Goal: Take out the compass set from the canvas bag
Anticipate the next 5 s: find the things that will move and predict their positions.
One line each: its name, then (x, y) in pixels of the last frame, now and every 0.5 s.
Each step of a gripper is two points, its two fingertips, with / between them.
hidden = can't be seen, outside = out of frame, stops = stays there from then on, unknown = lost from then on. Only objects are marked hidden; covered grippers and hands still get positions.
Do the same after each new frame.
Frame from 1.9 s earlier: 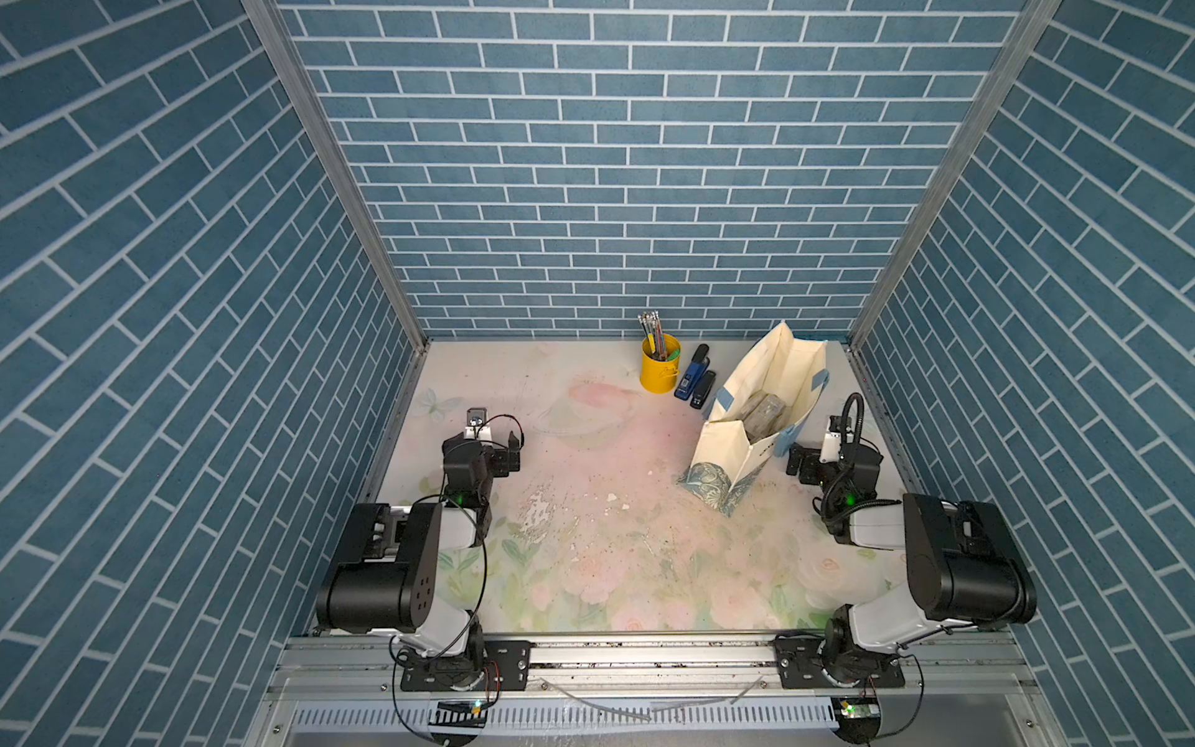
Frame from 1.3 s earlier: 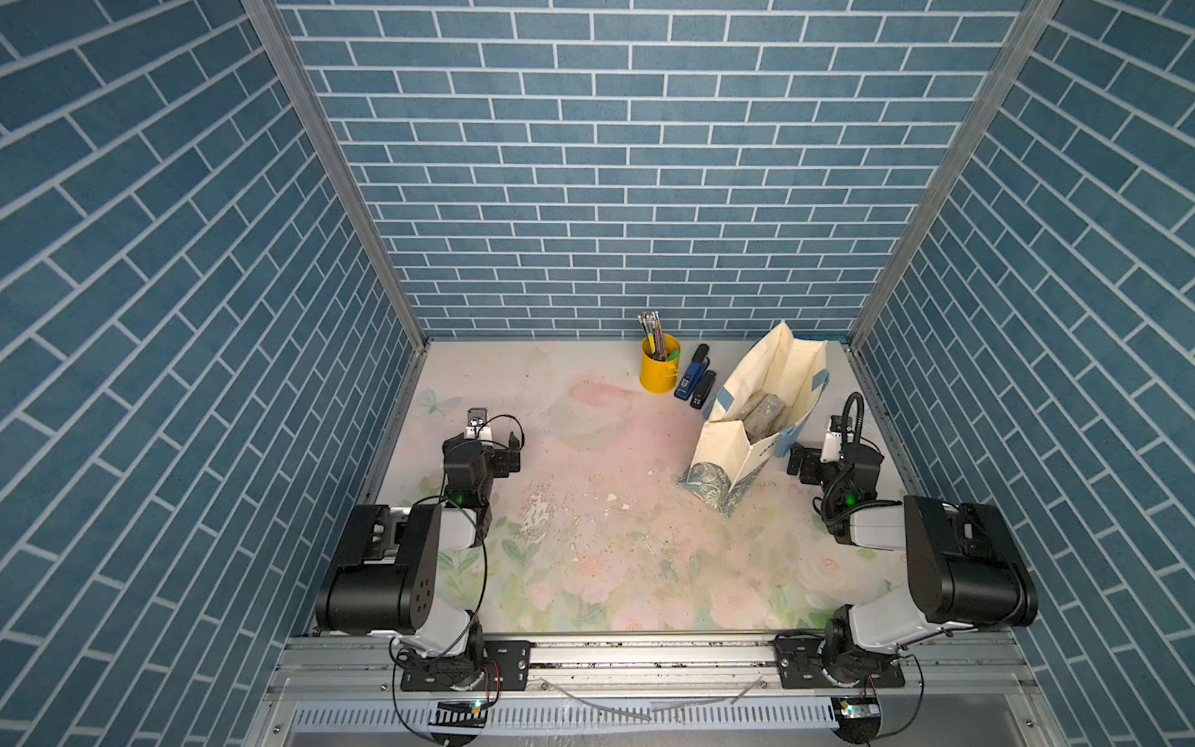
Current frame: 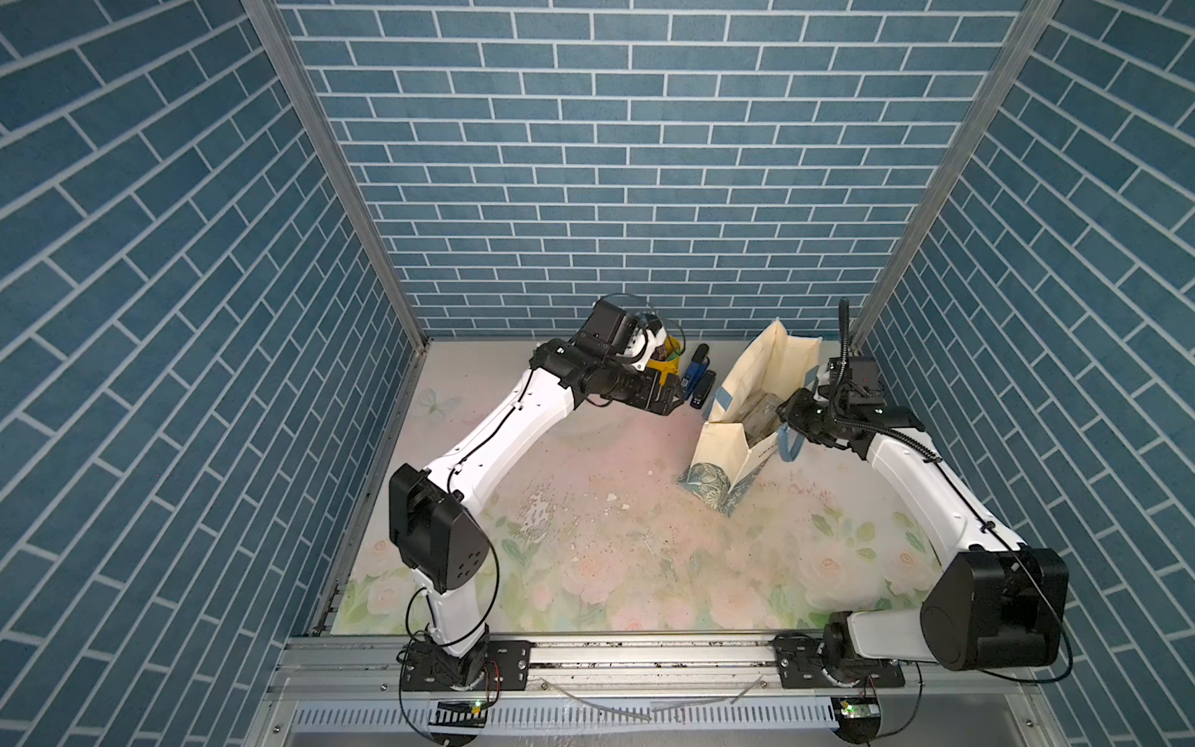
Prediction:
cream canvas bag with blue handles: (752, 418) (747, 424) (749, 428) (747, 428) (711, 437) (654, 439) (646, 444) (642, 454) (639, 468) stops
clear plastic compass set case: (758, 418) (754, 426) (756, 431) (754, 433) (702, 435) (644, 440) (639, 454) (625, 458) (615, 470) stops
clear plastic compass set case: hidden hidden hidden hidden (695, 446) (637, 453) (631, 467) (614, 472) (606, 482) stops
larger clear plastic case: (762, 413) (758, 418) (760, 424) (758, 426) (706, 428) (650, 431) (646, 443) (639, 439) (637, 449) stops
robot's left gripper: (640, 388)/(681, 399) (719, 373)/(758, 386) (709, 384)/(740, 391) (728, 393)/(730, 393) (696, 397)/(696, 397) (637, 400)/(638, 400) (627, 411)/(627, 411) (625, 407)/(626, 408) (625, 411)/(625, 411) (615, 411)/(622, 416) (578, 423)/(609, 443)
robot's right gripper: (778, 410)/(793, 420) (778, 412)/(788, 418) (777, 416)/(786, 421) (775, 417)/(782, 421) (743, 428)/(748, 430) (686, 435)/(694, 438) (687, 446)/(715, 448) (701, 433)/(727, 388) (667, 408)/(676, 359) (651, 397)/(651, 393) (650, 398)/(651, 396)

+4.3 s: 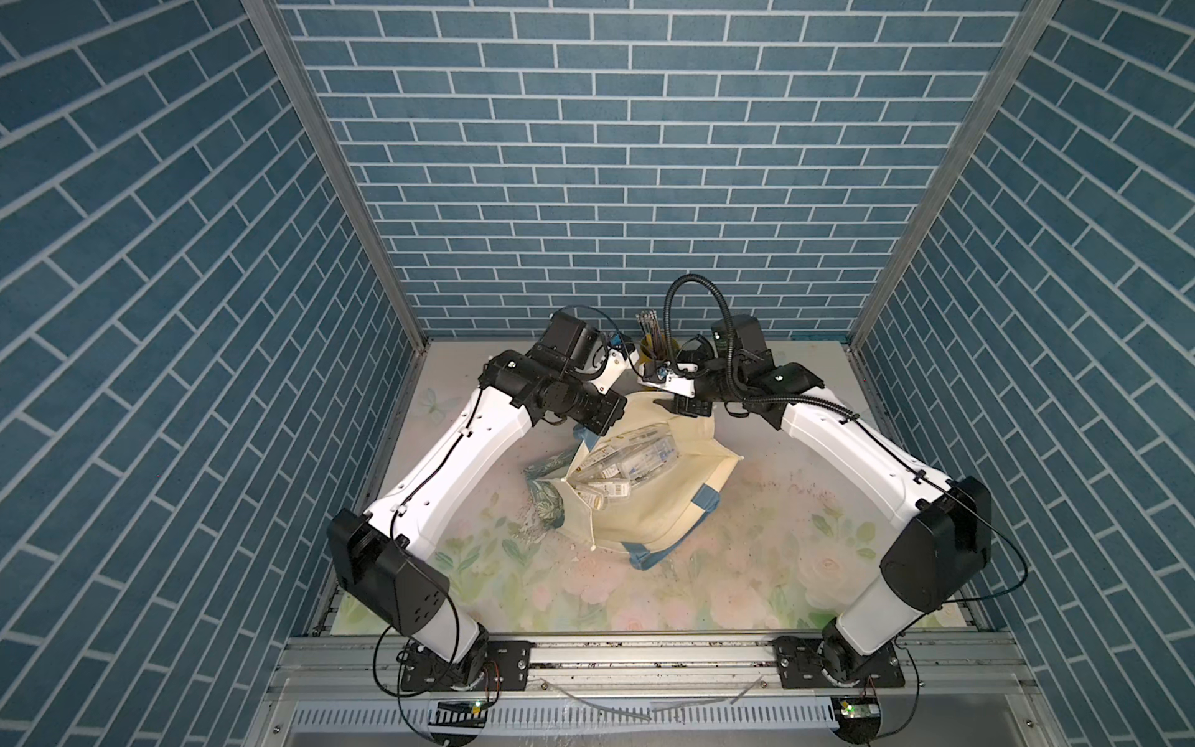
larger clear plastic case: (637, 456) (640, 454) (642, 452) (652, 450) (667, 456) (670, 484) (653, 466) (643, 461) (642, 461) hidden hidden
robot's left gripper: (621, 413)/(621, 414) (590, 411)/(618, 429) (588, 431)/(603, 441) (592, 415)/(595, 417) (599, 402)/(601, 404) (610, 411)/(612, 413) (585, 411)/(588, 413) stops
robot's right gripper: (655, 401)/(659, 368) (650, 399)/(650, 397) (650, 397)/(651, 395) (655, 396)/(656, 394) (669, 399)/(675, 378) (671, 442)/(676, 418) (682, 415)/(690, 384) (625, 490)/(626, 472) (614, 527)/(617, 510) (590, 493)/(600, 473) (591, 490)/(608, 473)

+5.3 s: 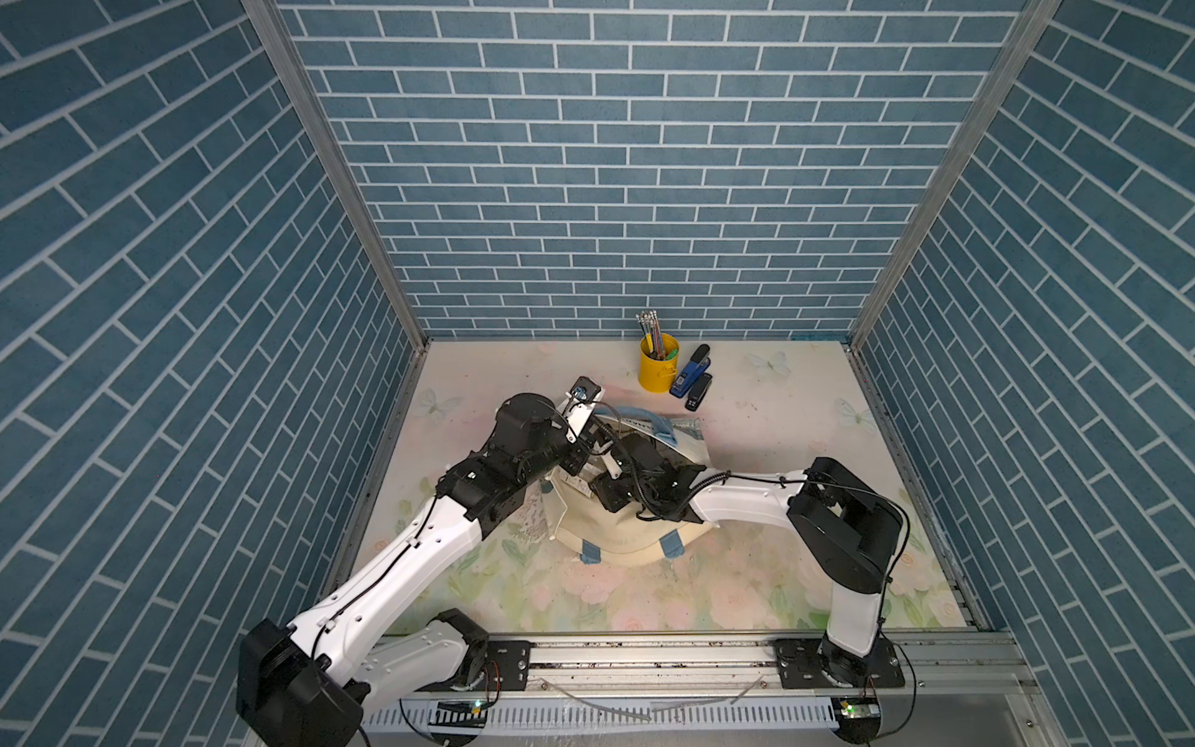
clear plastic compass set case: (601, 480) (601, 480) (599, 480) (596, 476) (595, 477) (592, 478) (605, 486) (639, 478) (730, 413) (734, 441) (729, 441)
robot's right gripper: (590, 484)/(608, 473) (579, 489)/(593, 481) (575, 491)/(584, 487) (570, 488)/(576, 486) (576, 489)/(582, 487) (590, 490)/(596, 488) (617, 498)/(623, 494) (655, 488)/(660, 482) (745, 397)/(753, 396) (738, 453)/(744, 455) (731, 453)/(737, 454)

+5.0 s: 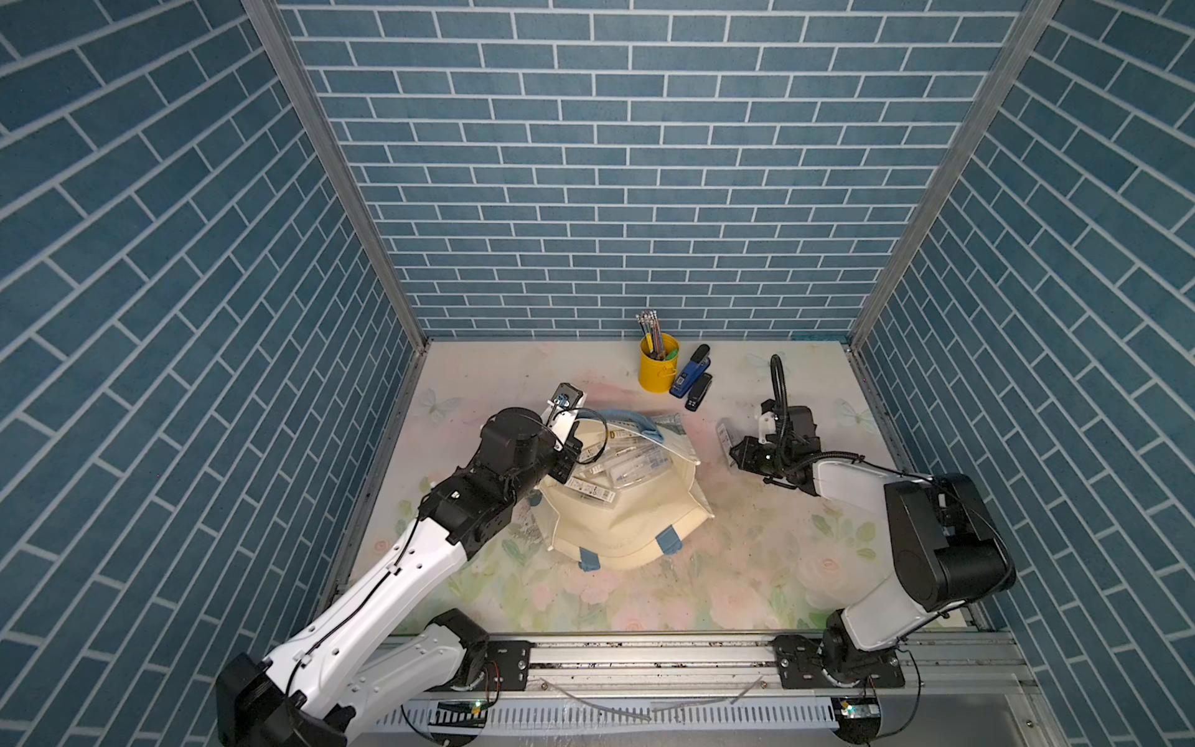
robot's right gripper: (731, 452)/(737, 454) (728, 461)/(744, 465) (730, 458)/(752, 462) (726, 457)/(749, 461) (734, 429)/(751, 425) (619, 497)/(624, 478) (603, 509)/(607, 494) (594, 507)/(604, 484) (588, 512)/(597, 494) stops

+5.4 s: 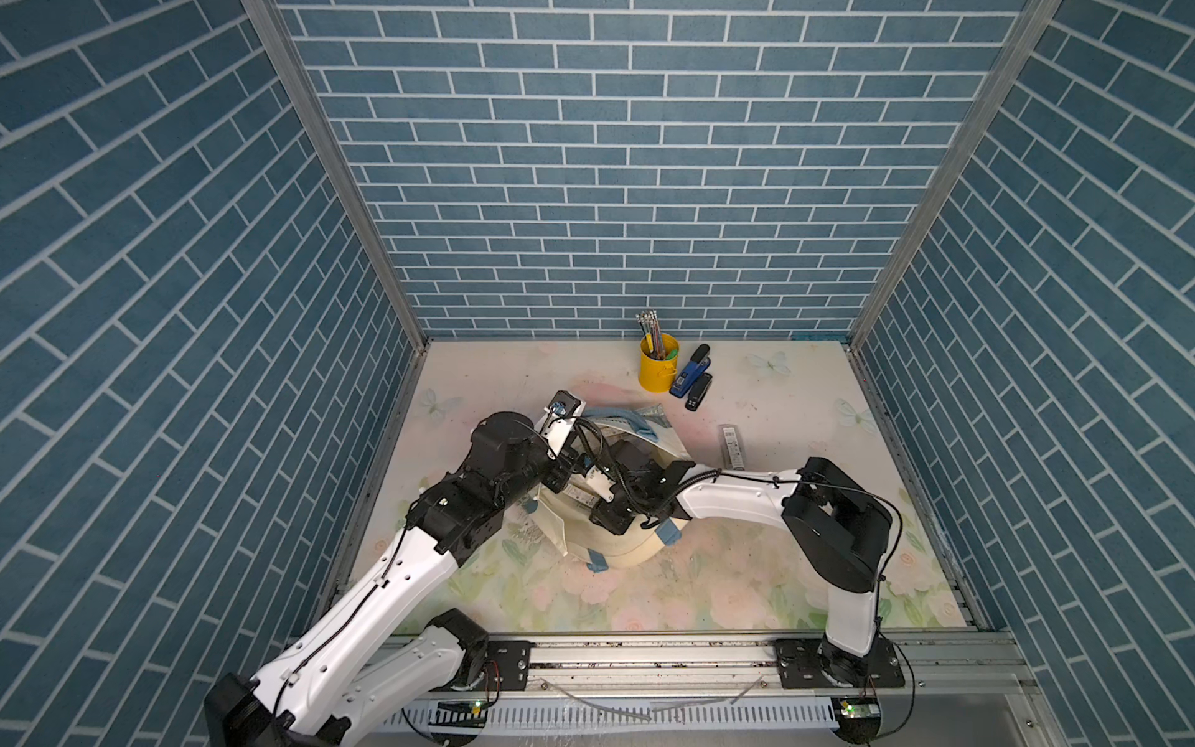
clear plastic compass set case: (586, 491) (611, 500) (632, 495) (679, 462) (761, 394) (777, 432) (761, 444) stops
robot's right gripper: (591, 520)/(603, 503) (619, 525)/(632, 507) (643, 524)/(655, 504) (682, 495)/(697, 472) (767, 413)/(791, 404) (770, 450)/(790, 449) (758, 462)/(777, 463) (757, 462)/(776, 463) (754, 461)/(775, 462) (752, 462)/(774, 463) (734, 436)/(755, 429)

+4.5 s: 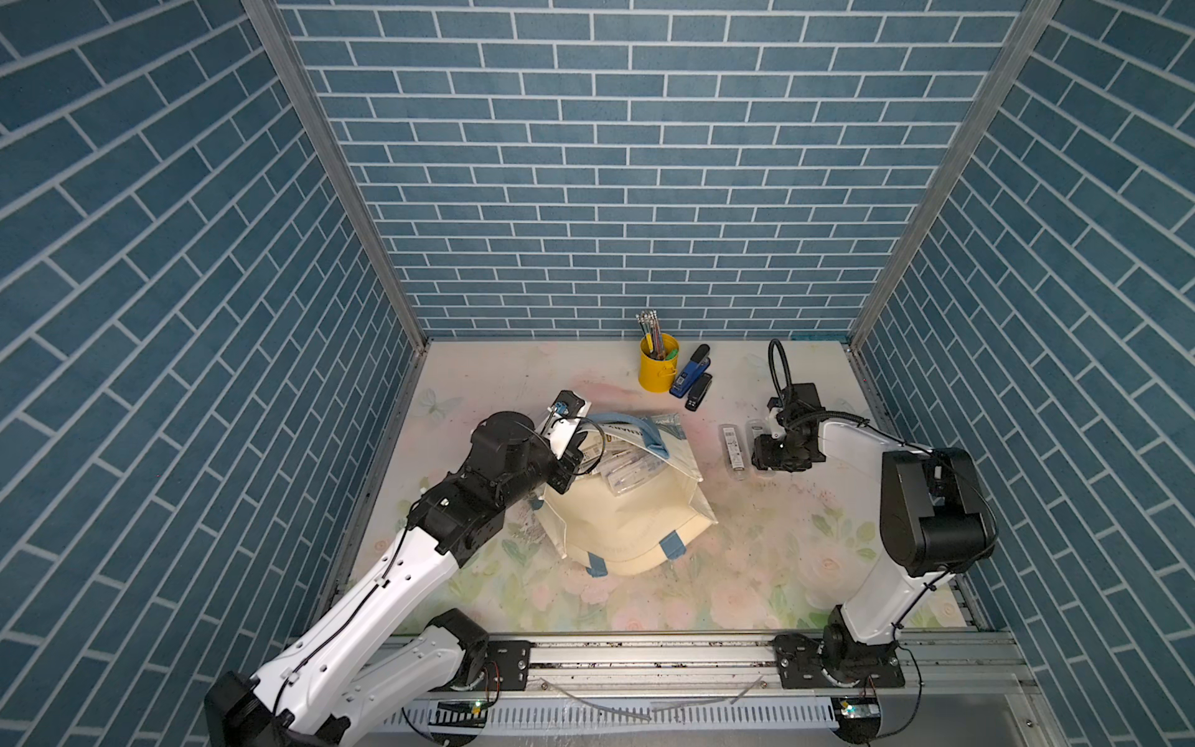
robot's left gripper: (583, 432)/(586, 434) (585, 433)/(587, 435) (585, 433)/(588, 435) (589, 424)/(611, 446) (601, 426)/(613, 439) (601, 429)/(602, 429) (602, 430)/(602, 431) stops
robot's right gripper: (752, 462)/(774, 463) (730, 437)/(750, 428) (665, 456)/(679, 435) (666, 448)/(668, 445) (664, 445)/(666, 442) (663, 446)/(672, 426) (625, 530)/(623, 503) (632, 510)/(627, 485) (629, 493)/(624, 467) stops

